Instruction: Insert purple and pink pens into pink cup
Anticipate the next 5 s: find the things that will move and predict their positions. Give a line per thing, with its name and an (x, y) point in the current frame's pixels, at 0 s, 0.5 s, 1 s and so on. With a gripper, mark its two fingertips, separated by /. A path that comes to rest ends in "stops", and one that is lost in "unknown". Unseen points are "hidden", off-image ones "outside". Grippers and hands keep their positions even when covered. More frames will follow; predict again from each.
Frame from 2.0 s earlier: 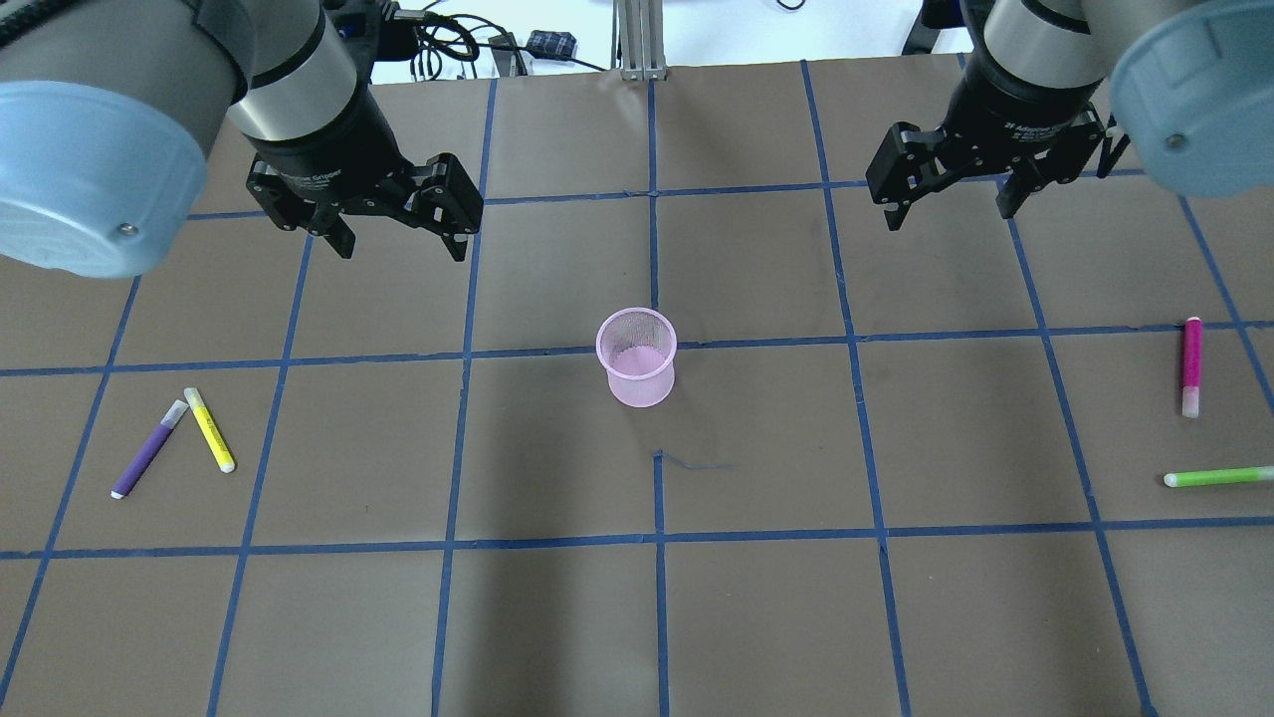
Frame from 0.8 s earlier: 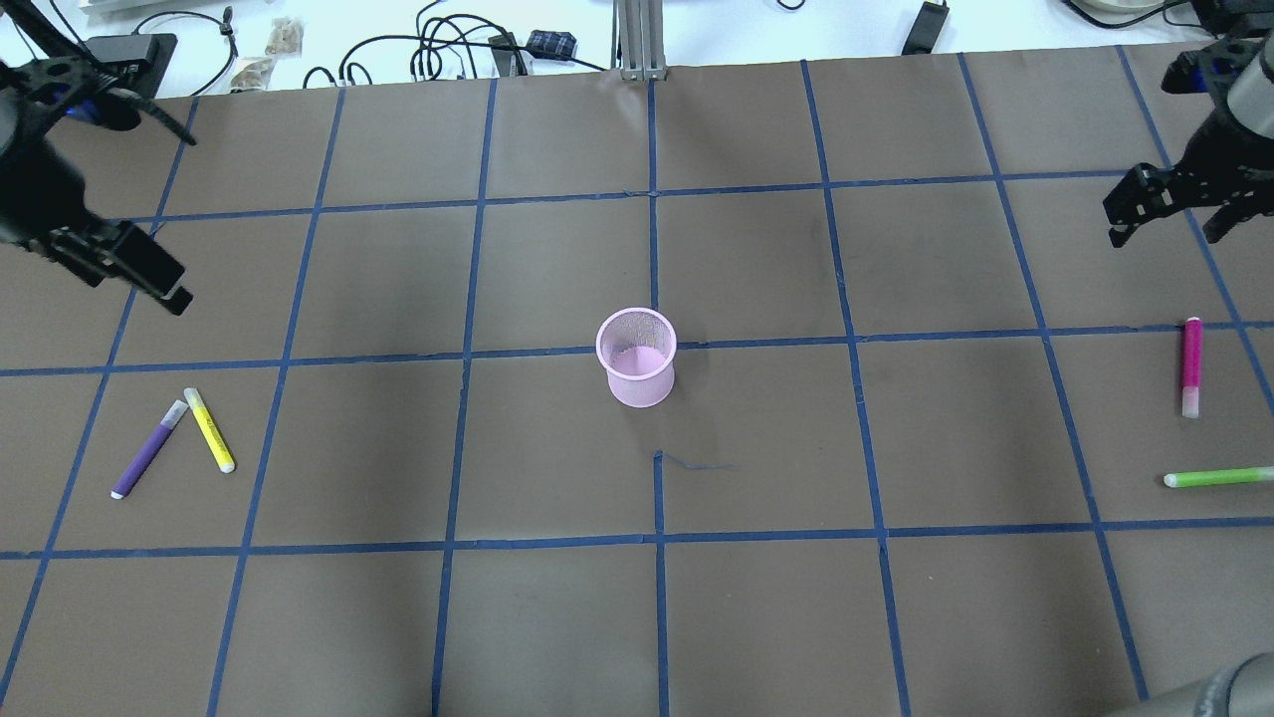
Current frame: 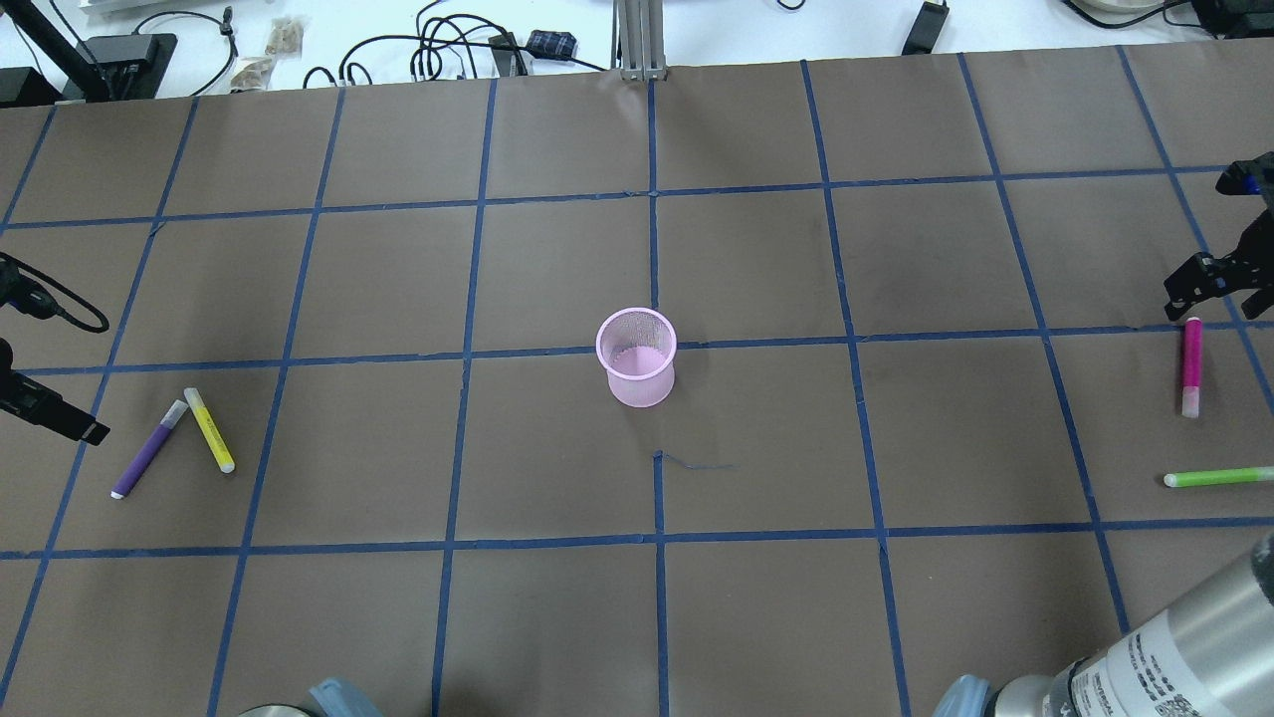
pink pen: (1192, 366) (1192, 367) (1193, 370) (1209, 357) (1187, 273) (1006, 238) (808, 234) (665, 237) hidden hidden (635, 349)
purple pen: (149, 450) (149, 450) (149, 450) (144, 446) (112, 418) (56, 343) (57, 249) (76, 205) (83, 205) stops
robot's left gripper: (36, 409)/(93, 438) (65, 427)/(114, 456) (92, 450)/(133, 479) (116, 465)/(131, 476) (98, 450)/(102, 453) (29, 365)/(34, 370) (7, 263)/(10, 269) (19, 218)/(22, 226) (27, 217)/(30, 224) stops
robot's right gripper: (1172, 314)/(1244, 313) (1165, 327)/(1223, 327) (1176, 332)/(1200, 332) (1186, 320)/(1200, 319) (1173, 231)/(1189, 229) (984, 187)/(1000, 183) (772, 182)/(788, 177) (640, 185)/(655, 180) (592, 203)/(607, 198) (602, 247)/(616, 243) (609, 268)/(630, 263)

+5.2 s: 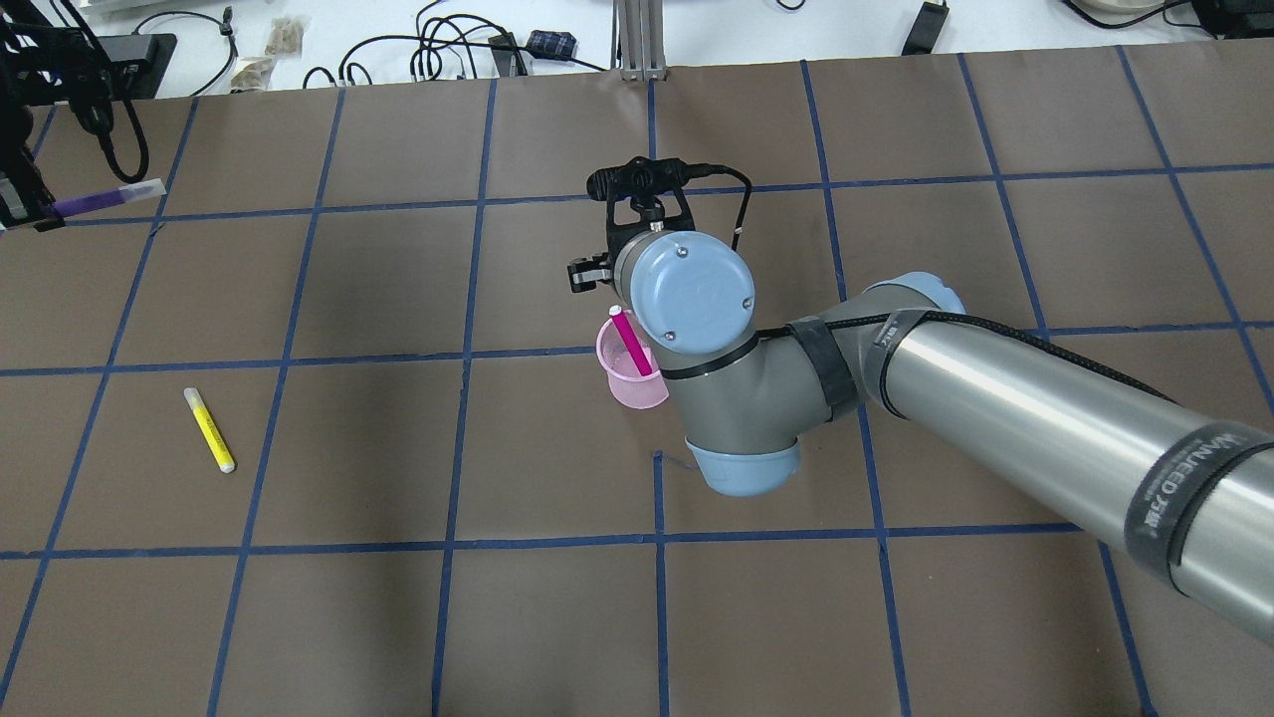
purple pen: (90, 203) (174, 193) hidden hidden hidden hidden hidden hidden hidden (631, 353) (631, 353)
robot's left gripper: (39, 213)/(42, 221) (135, 202)/(138, 210) (308, 195)/(310, 204) (468, 236)/(469, 244) (524, 278)/(524, 286) (554, 300)/(554, 308) (571, 321)/(570, 328) (581, 328)/(580, 336) (588, 279)/(580, 354) (501, 216)/(508, 304) (348, 163)/(394, 246)
robot's right gripper: (602, 261)/(651, 253) (650, 200)/(731, 191) (784, 206)/(875, 208) (861, 240)/(967, 238) (882, 240)/(991, 240) (859, 214)/(966, 212) (887, 194)/(992, 191) (908, 190)/(1013, 189) stops

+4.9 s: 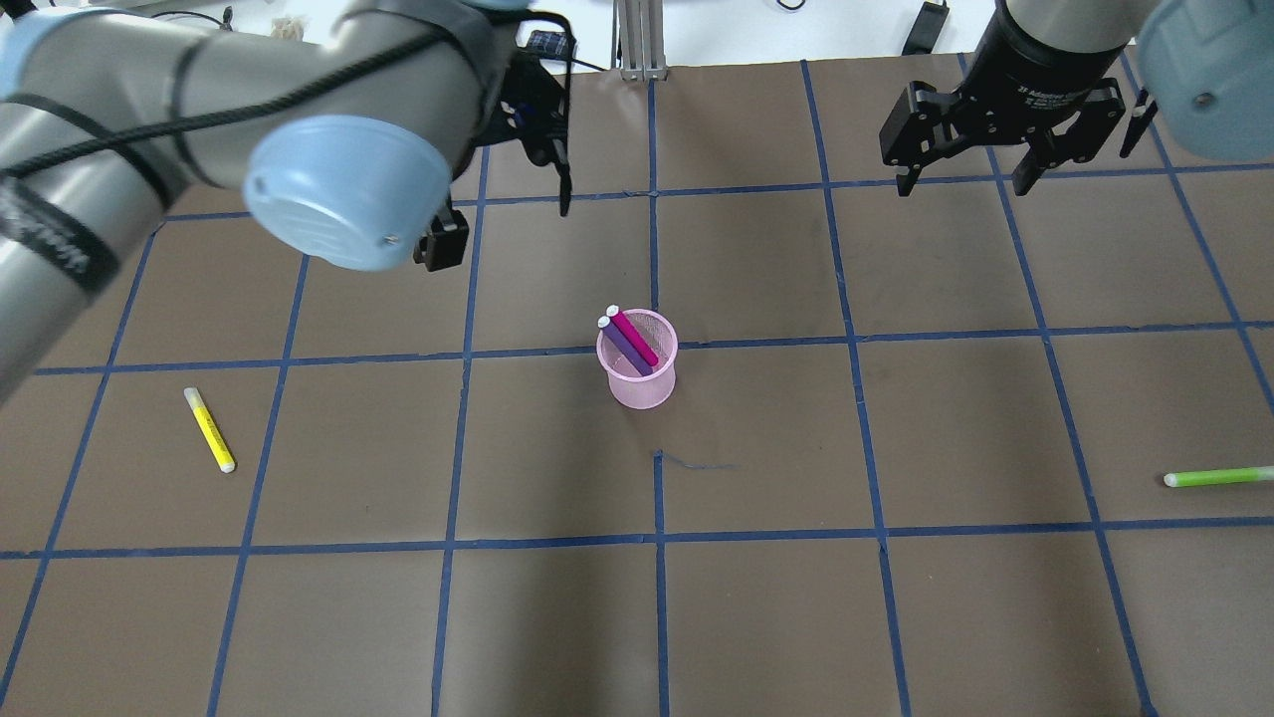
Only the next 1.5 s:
robot's left gripper: (382, 168)/(418, 255) (290, 201)/(381, 244) (312, 231)/(416, 231) (300, 224)/(402, 216)

